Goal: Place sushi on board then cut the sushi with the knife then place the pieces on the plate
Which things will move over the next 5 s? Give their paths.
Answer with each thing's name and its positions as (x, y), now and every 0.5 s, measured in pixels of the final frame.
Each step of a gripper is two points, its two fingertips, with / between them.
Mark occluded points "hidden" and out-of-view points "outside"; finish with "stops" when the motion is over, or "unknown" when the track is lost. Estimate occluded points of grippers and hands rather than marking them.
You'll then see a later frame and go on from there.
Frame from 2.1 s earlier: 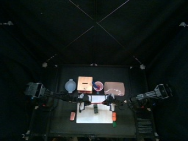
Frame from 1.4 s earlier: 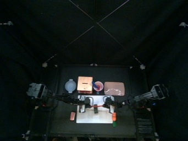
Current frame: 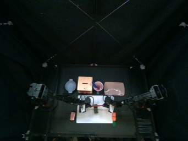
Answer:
dark green sushi piece: (95, 106) (95, 105) (96, 105) (96, 103) (96, 101) stops
robot's left gripper: (91, 106)/(91, 109) (91, 106)/(91, 109) (91, 106)/(91, 108) (91, 104)/(91, 107) (92, 102)/(92, 105) (92, 103)/(92, 105) (91, 107)/(91, 110) stops

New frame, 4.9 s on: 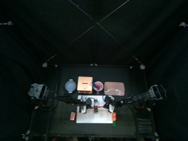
red knife: (99, 107) (99, 105) (99, 105) (99, 106) (99, 106) (99, 108) (100, 110) (100, 110) (100, 110) (100, 112) (100, 112)
robot's left gripper: (91, 108)/(91, 110) (91, 107)/(91, 110) (91, 107)/(91, 109) (90, 107)/(90, 110) (90, 108)/(90, 110) (91, 109)/(90, 111) (92, 110)/(91, 113) (92, 110)/(92, 113) (91, 110)/(91, 113) (91, 112)/(90, 114) (91, 112)/(90, 115)
robot's right gripper: (103, 106)/(103, 105) (103, 104)/(103, 103) (103, 104)/(103, 103) (103, 107)/(103, 106) (103, 107)/(103, 107) (103, 108)/(103, 107) (105, 109)/(105, 109) (105, 109)/(105, 109) (105, 110)/(105, 109) (104, 113)/(104, 112) (104, 113)/(104, 112)

